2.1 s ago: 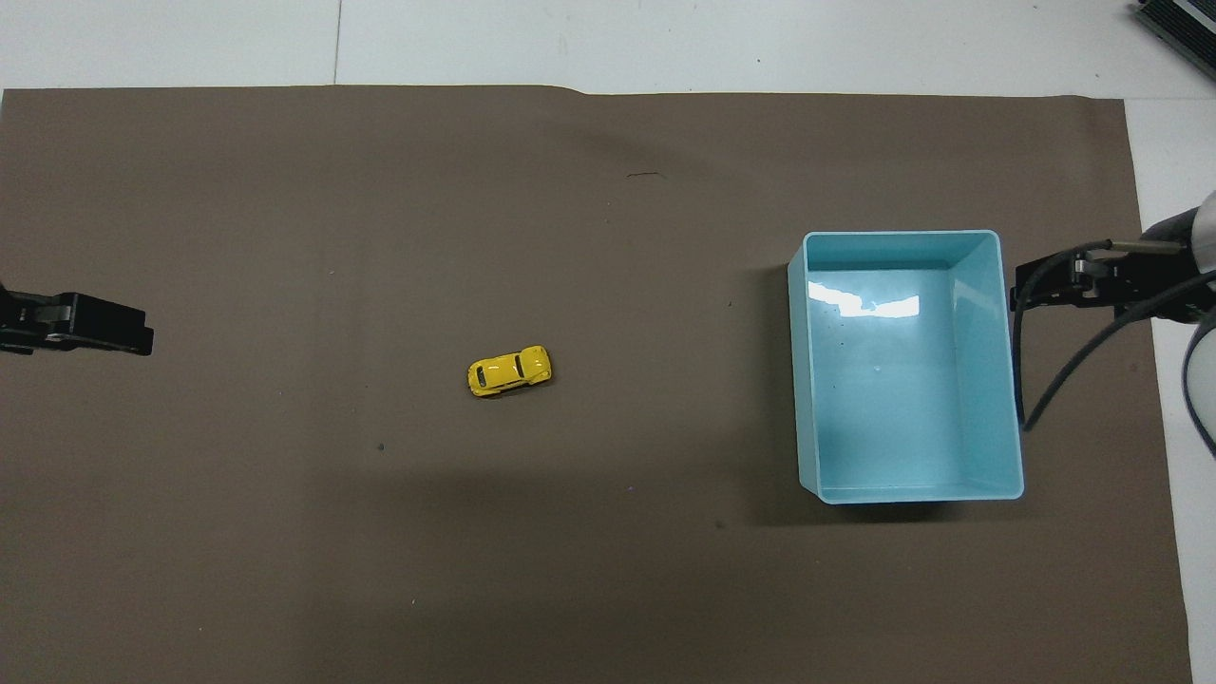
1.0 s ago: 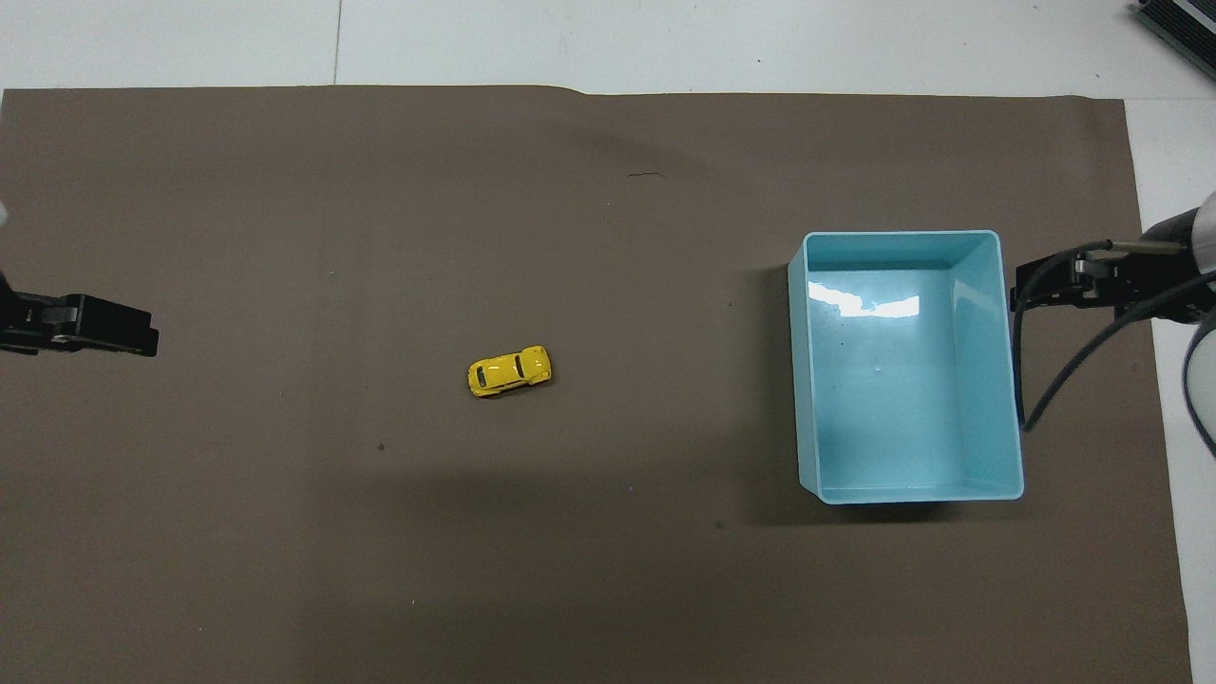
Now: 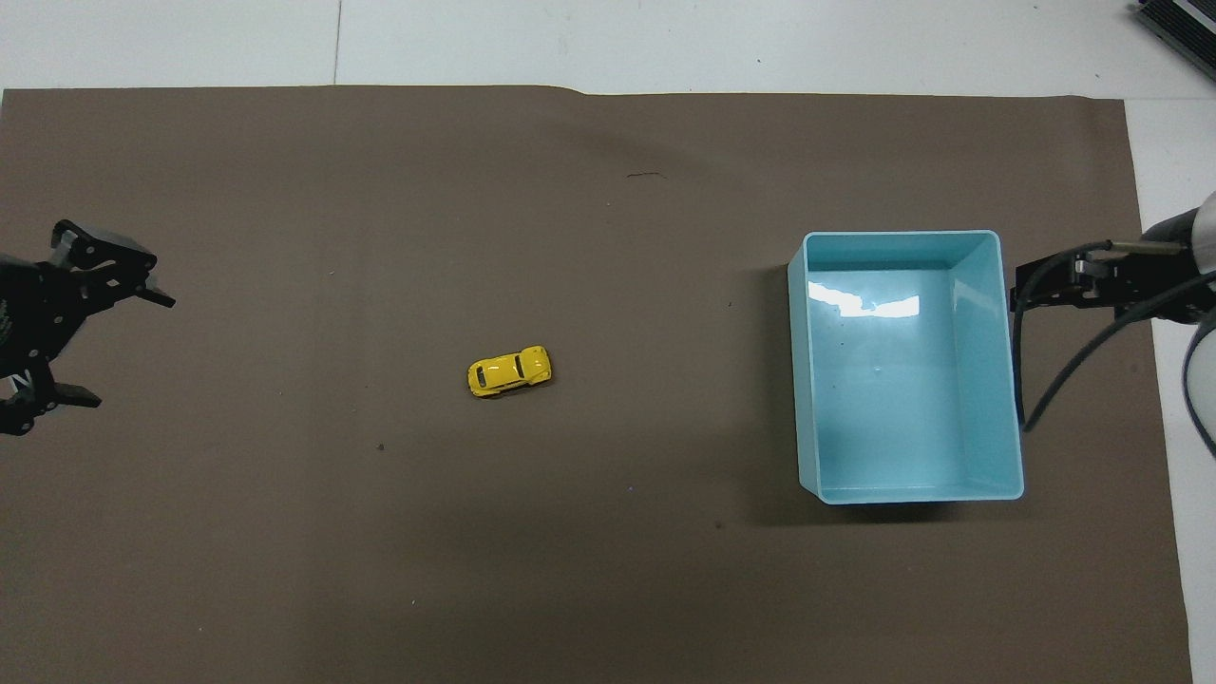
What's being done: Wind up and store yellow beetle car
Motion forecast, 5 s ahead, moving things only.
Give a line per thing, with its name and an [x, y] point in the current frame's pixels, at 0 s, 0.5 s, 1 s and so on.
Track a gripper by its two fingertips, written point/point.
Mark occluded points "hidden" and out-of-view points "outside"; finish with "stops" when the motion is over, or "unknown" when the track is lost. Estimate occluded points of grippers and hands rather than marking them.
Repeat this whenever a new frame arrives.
yellow beetle toy car: [509, 371] [509, 371] [509, 371] [509, 371] [509, 371] [509, 371] [510, 371] [518, 373] [532, 381] [509, 384] [470, 384]
robot's left gripper: [158, 299]/[89, 392] [181, 306]/[173, 408] [335, 303]/[351, 391] [488, 319]/[500, 394] [486, 326]/[502, 393] [478, 335]/[503, 397] [492, 336]/[522, 393] [515, 355]/[525, 385] [539, 366]/[545, 398] [508, 367]/[514, 398] [444, 367]/[449, 398]

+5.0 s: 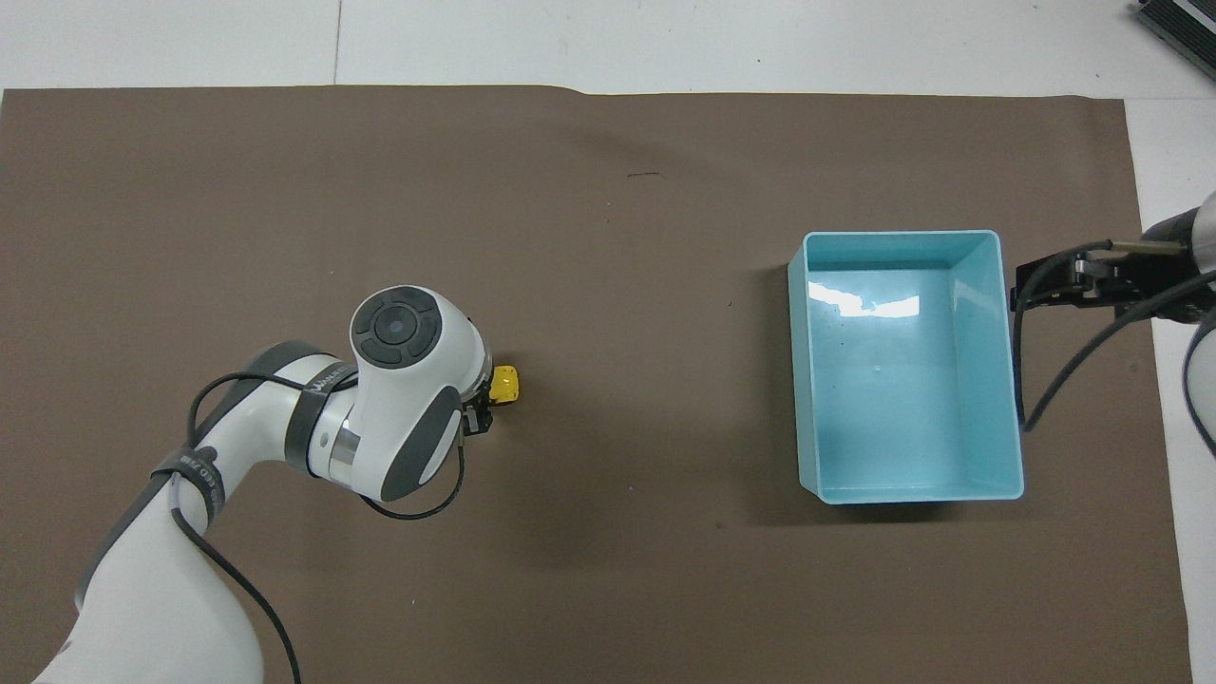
yellow beetle toy car: [477, 384] [402, 382] [379, 382] [497, 368] [706, 342] [747, 338] stops
robot's left gripper: [450, 367]/[455, 398] [399, 364]/[404, 395] [376, 362]/[381, 396] [369, 325]/[375, 393] [365, 294]/[372, 366] [366, 253]/[359, 330] [358, 251]/[318, 324] [335, 273]/[260, 319] [275, 310]/[185, 323] [189, 347]/[83, 343] [156, 350]/[46, 346]
robot's right gripper: [1117, 312]/[1021, 299] [1117, 312]/[1021, 299] [1117, 312]/[1021, 299] [1117, 312]/[1021, 299] [1117, 312]/[1021, 299] [1115, 312]/[1019, 299] [1067, 314]/[973, 293] [930, 331]/[857, 279] [870, 317]/[828, 249] [823, 321]/[804, 250] [771, 342]/[765, 278]

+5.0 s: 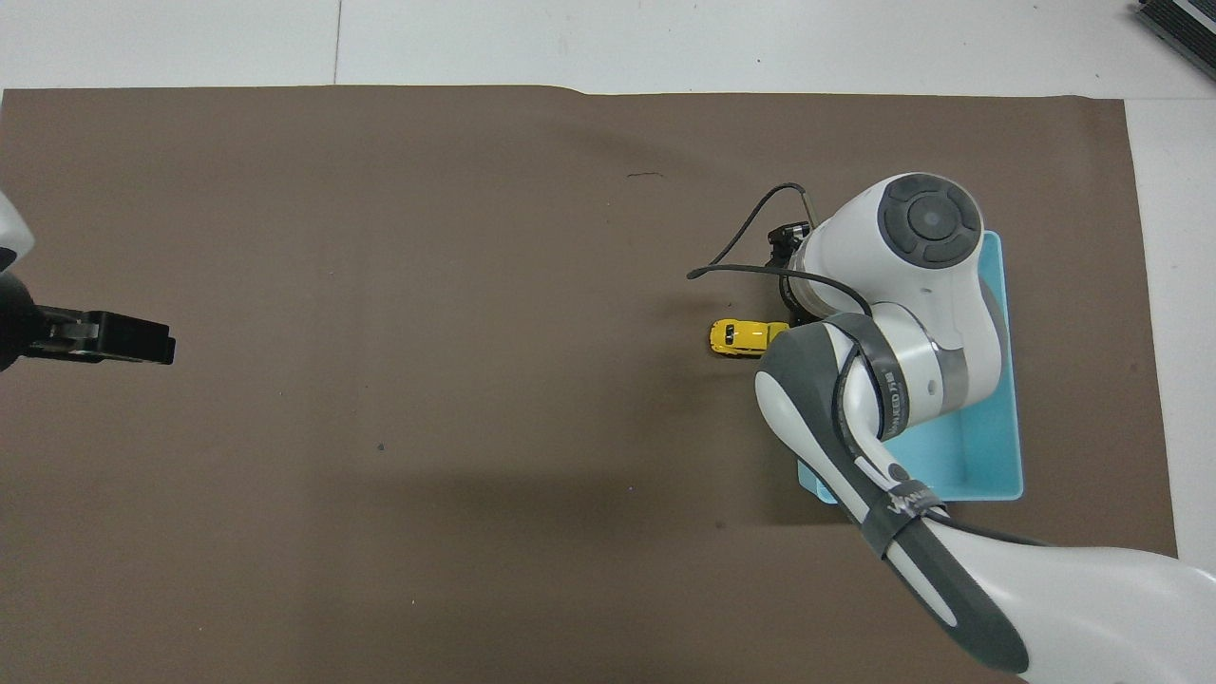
yellow beetle toy car: [751, 338] [751, 338] [743, 336] [760, 326] [797, 334] [872, 333] [924, 354] [932, 373] [910, 391] [889, 404] [884, 407]
robot's left gripper: [157, 350]/[46, 346] [121, 357]/[8, 346] [128, 344]/[18, 331] [130, 344]/[20, 330] [116, 344]/[5, 331] stops
robot's right gripper: [776, 341]/[769, 276] [762, 355]/[758, 297] [753, 342]/[750, 309] [768, 332]/[765, 296] [803, 346]/[790, 307] [872, 338]/[846, 306] [954, 363]/[918, 343] [950, 387]/[911, 384] [928, 401]/[892, 403] [920, 402]/[870, 406] [982, 372]/[912, 374]

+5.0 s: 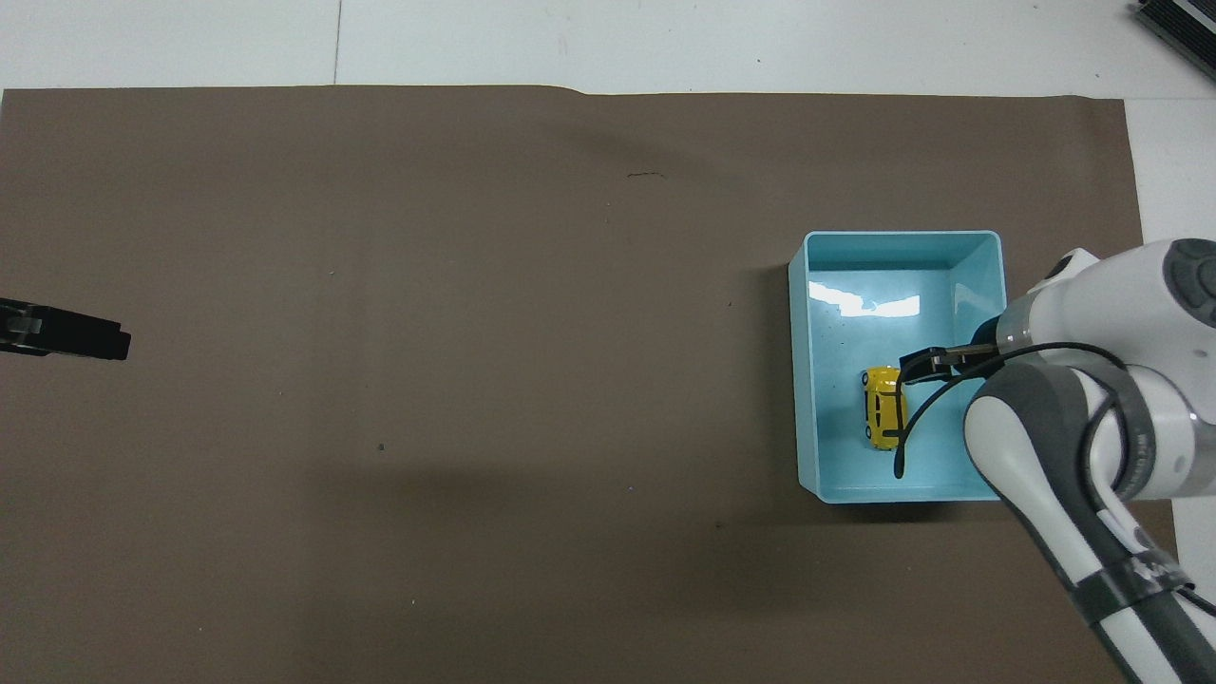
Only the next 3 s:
robot's right gripper: [986, 370]/[915, 372] [1075, 342]/[988, 332] [1153, 352]/[1049, 336] [1147, 343]/[1045, 327] [1144, 337]/[1042, 321] stops

